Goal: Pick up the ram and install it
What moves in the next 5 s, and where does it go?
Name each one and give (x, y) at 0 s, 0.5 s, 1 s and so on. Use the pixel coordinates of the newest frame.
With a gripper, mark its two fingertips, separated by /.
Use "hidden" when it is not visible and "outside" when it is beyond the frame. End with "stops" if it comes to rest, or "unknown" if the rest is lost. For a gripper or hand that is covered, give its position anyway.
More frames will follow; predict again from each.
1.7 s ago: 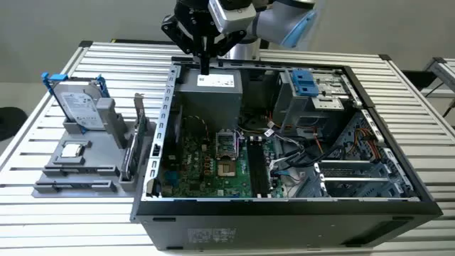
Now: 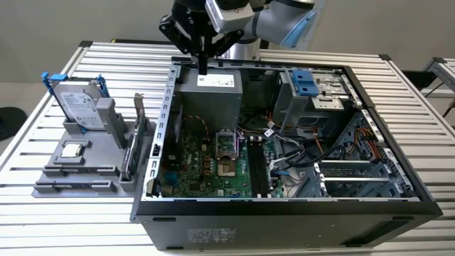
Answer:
gripper: (204, 72)/(204, 72) (203, 72)/(203, 72) (201, 72)/(201, 72) (199, 72)/(199, 72) (197, 72)/(197, 72) (194, 72)/(194, 72) (192, 72)/(192, 72) (189, 71)/(189, 71) (186, 71)/(186, 71) (183, 71)/(183, 71) (181, 71)/(181, 71)

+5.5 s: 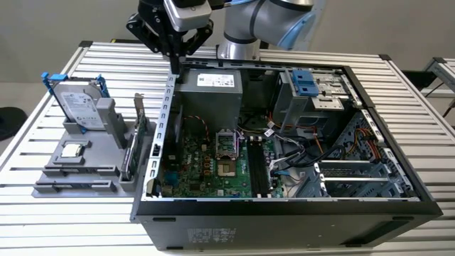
gripper: (178, 71)/(178, 71) (175, 71)/(175, 71) (172, 71)/(172, 71) (170, 71)/(170, 71) (168, 71)/(168, 71) (166, 71)/(166, 71) (163, 71)/(163, 71) (161, 71)/(161, 71) (159, 71)/(159, 71) (157, 71)/(157, 71) (155, 70)/(155, 70)

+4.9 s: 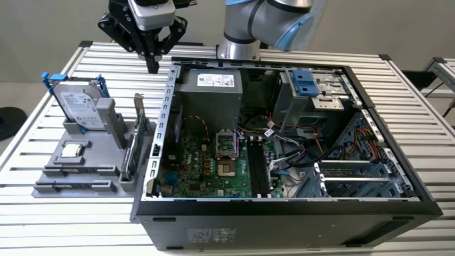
gripper: (155, 70)/(155, 70) (153, 70)/(153, 70) (150, 70)/(150, 70) (148, 70)/(148, 70) (146, 70)/(146, 70) (144, 70)/(144, 70) (141, 70)/(141, 70) (138, 70)/(138, 70) (136, 70)/(136, 70) (132, 70)/(132, 70) (129, 70)/(129, 70)

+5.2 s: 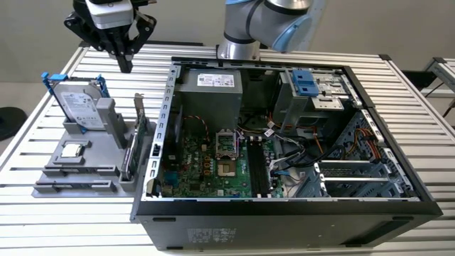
gripper: (128, 70)/(128, 70) (125, 70)/(125, 70) (123, 70)/(123, 70) (122, 70)/(122, 70) (119, 70)/(119, 70) (114, 69)/(114, 69) (107, 69)/(107, 69) (102, 69)/(102, 69) (99, 69)/(99, 69) (96, 69)/(96, 69) (92, 69)/(92, 69)

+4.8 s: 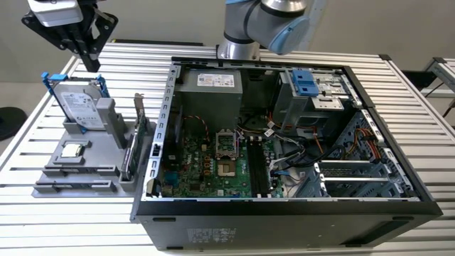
gripper: (94, 69)/(94, 69) (90, 69)/(90, 69) (86, 69)/(86, 69) (82, 68)/(82, 68) (78, 68)/(78, 68) (73, 68)/(73, 68) (68, 68)/(68, 68) (64, 68)/(64, 68) (60, 68)/(60, 68) stops

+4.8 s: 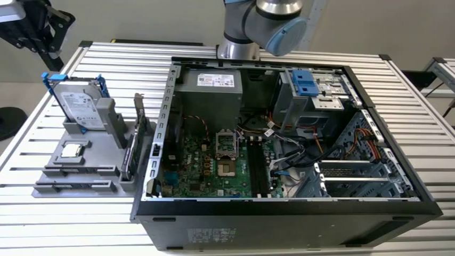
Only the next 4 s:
gripper: (57, 68)/(57, 68) (57, 68)/(57, 68) (57, 68)/(57, 68) (55, 70)/(55, 70) (54, 73)/(54, 73) (52, 75)/(52, 75) (51, 77)/(51, 77) (50, 79)/(50, 79) (48, 80)/(48, 80)

